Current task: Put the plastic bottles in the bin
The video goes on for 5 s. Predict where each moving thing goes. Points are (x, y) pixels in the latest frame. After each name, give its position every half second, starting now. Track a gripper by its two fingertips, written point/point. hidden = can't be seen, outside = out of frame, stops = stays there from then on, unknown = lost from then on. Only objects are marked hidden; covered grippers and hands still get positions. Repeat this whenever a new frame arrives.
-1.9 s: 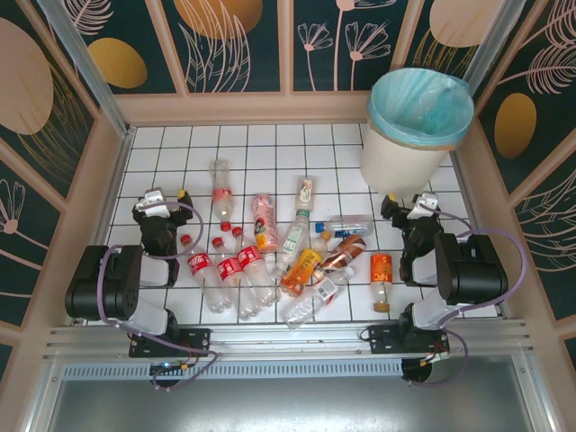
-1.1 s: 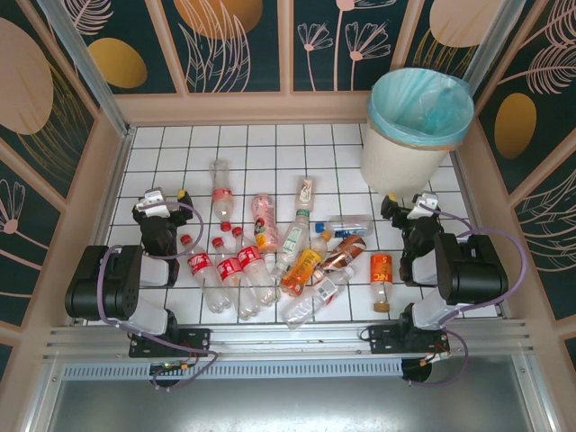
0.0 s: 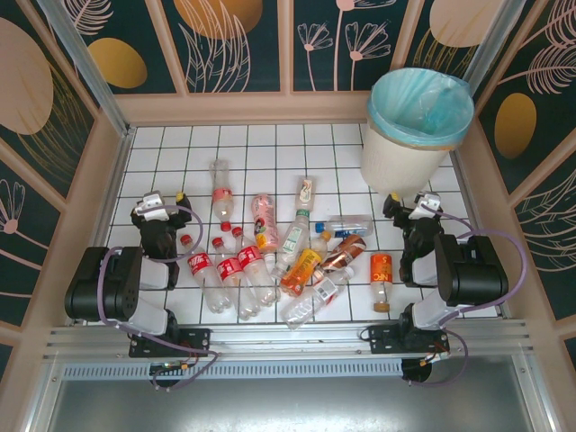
clear cola bottle with red label: (204, 274) (204, 274) (204, 274) (204, 274) (204, 274) (205, 274) (204, 273) (201, 271) (178, 233) (185, 174) (209, 153)
robot's left gripper: (145, 202)/(177, 194) (122, 174)/(150, 159) (156, 214)/(180, 197) (170, 254)/(191, 234) (182, 276)/(201, 257) (195, 279)/(213, 263) (193, 278)/(210, 263) (193, 276)/(208, 262) (173, 243)/(188, 231) (160, 164)/(177, 162) (238, 154)/(251, 162)
robot's right gripper: (396, 193)/(427, 200) (407, 167)/(435, 175) (334, 175)/(358, 174) (252, 195)/(274, 186) (205, 204)/(223, 196) (210, 214)/(229, 207) (214, 212)/(233, 205) (219, 210)/(238, 203) (218, 203)/(237, 196) (235, 136)/(252, 129) (260, 102)/(278, 95)

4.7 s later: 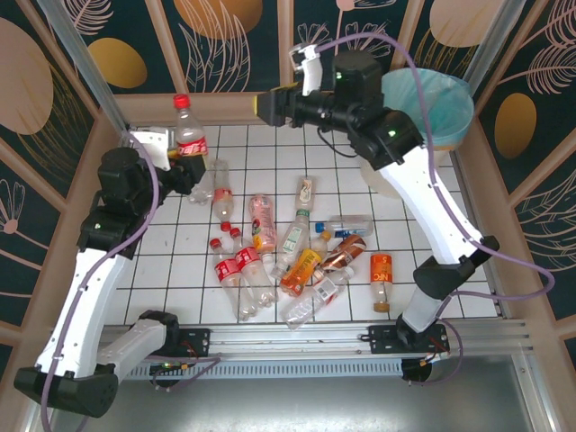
clear cola bottle with red label: (192, 149) (220, 156) (248, 163) (280, 156) (336, 97) (413, 68) (396, 101) (394, 114) hidden hidden hidden
robot's left gripper: (184, 151)/(200, 154) (256, 165)/(268, 173) (265, 168)/(276, 176) (264, 165)/(278, 177) (252, 137)/(281, 155) (265, 130)/(291, 147) (264, 141)/(292, 156) (260, 146)/(289, 157) (253, 144)/(283, 154) (236, 177)/(266, 178) (188, 231)/(218, 222)
robot's right gripper: (253, 102)/(271, 95) (262, 109)/(281, 102) (266, 128)/(284, 121) (271, 134)/(279, 131) (359, 50)/(370, 49) (428, 30)/(441, 32) (400, 75)/(410, 75) (392, 81)/(411, 83) (387, 82)/(406, 84) (324, 113)/(342, 110) (250, 201)/(264, 196)

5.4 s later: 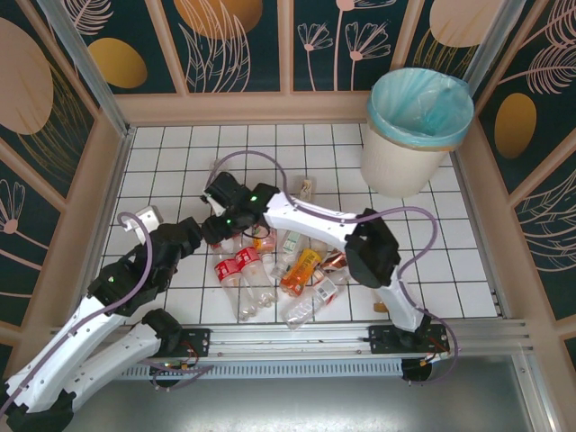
clear cola bottle with red label: (233, 281) (233, 281) (232, 281) (230, 281) (229, 278) (220, 262) (231, 206) (310, 119) (375, 74) hidden hidden
robot's left gripper: (159, 238)/(188, 222) (149, 238)/(178, 223) (148, 236)/(178, 221) (148, 235)/(178, 220) (146, 235)/(176, 220) (132, 225)/(161, 208) (134, 188)/(169, 175) (224, 147)/(253, 145) (278, 131)/(303, 134) (278, 137)/(304, 140) (276, 146)/(302, 148)
robot's right gripper: (210, 235)/(224, 228) (205, 241)/(220, 234) (207, 244)/(221, 237) (206, 248)/(219, 242) (204, 244)/(213, 240) (194, 228)/(201, 224) (194, 165)/(201, 161) (318, 49)/(329, 47) (410, 29)/(422, 29) (417, 33)/(428, 33) (423, 66)/(433, 66)

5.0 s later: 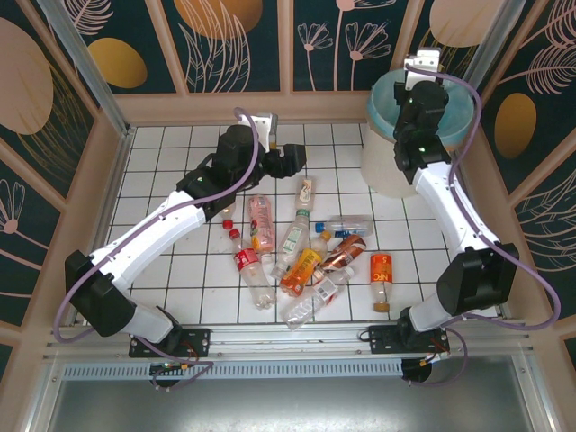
robot's left gripper: (276, 146)/(302, 148) (275, 146)/(302, 148) (274, 147)/(301, 148) (258, 146)/(288, 148) (195, 156)/(229, 153) (189, 204)/(222, 203) (188, 224)/(220, 223) (184, 224)/(215, 221) (179, 236)/(211, 228) (166, 240)/(197, 226) (167, 242)/(198, 228)
robot's right gripper: (423, 66)/(433, 66) (423, 75)/(443, 77) (424, 71)/(445, 73) (390, 60)/(412, 60) (283, 94)/(301, 88) (235, 174)/(249, 167) (224, 189)/(237, 183) (230, 198)/(242, 193) (224, 218)/(236, 211) (223, 230)/(237, 222) (227, 240)/(240, 231)

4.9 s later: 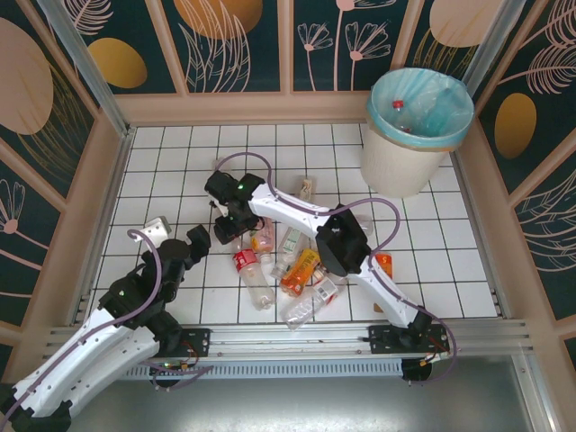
clear cola bottle with red label: (251, 271) (253, 269) (271, 222) (289, 174) (315, 136) (352, 110) (389, 85) hidden (402, 108) stops
robot's left gripper: (167, 242)/(197, 228) (167, 244)/(197, 229) (165, 240)/(194, 225) (157, 208)/(188, 194) (238, 123)/(266, 121) (333, 134)/(357, 140) (317, 148)/(343, 154) (311, 152)/(339, 157) (313, 157)/(340, 161) (311, 155)/(339, 159) (277, 154)/(307, 157)
robot's right gripper: (226, 239)/(240, 231) (229, 242)/(240, 236) (228, 241)/(235, 237) (224, 191)/(232, 188) (348, 43)/(361, 41) (386, 19)/(397, 19) (385, 41)/(395, 41) (383, 66)/(407, 68) (392, 61)/(413, 64) (378, 69)/(395, 71) (309, 97)/(329, 94)

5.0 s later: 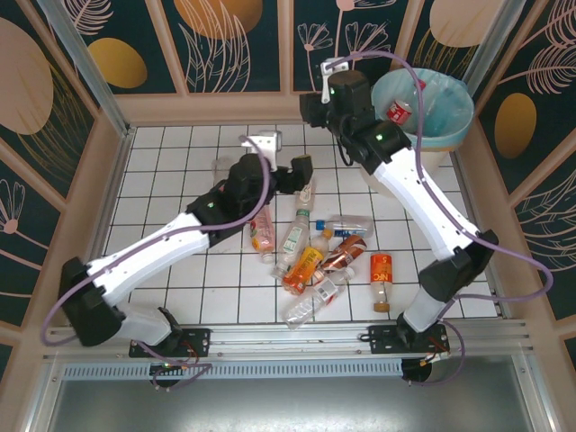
clear bottle with white cap: (316, 298) (316, 298) (316, 298) (316, 298) (316, 298) (316, 298) (316, 298) (314, 296) (316, 297) (317, 274) (321, 224)
orange-label bottle with gold cap: (381, 282) (381, 282) (381, 282) (381, 282) (381, 282) (381, 282) (385, 283) (390, 283) stops
robot's left gripper: (276, 155)/(306, 157) (207, 203)/(237, 198) (232, 224)/(257, 227) (287, 248)/(305, 264) (311, 278)/(321, 297) (311, 286)/(319, 305) (313, 288)/(320, 305) (309, 287)/(317, 303) (305, 277)/(314, 295) (302, 240)/(318, 260) (274, 182)/(303, 196)
robot's right gripper: (308, 97)/(328, 94) (247, 174)/(263, 169) (296, 220)/(310, 222) (332, 248)/(344, 253) (347, 271)/(359, 277) (345, 265)/(359, 273) (343, 269)/(355, 278) (340, 268)/(350, 277) (343, 267)/(348, 272) (343, 237)/(348, 242) (350, 181)/(357, 184)

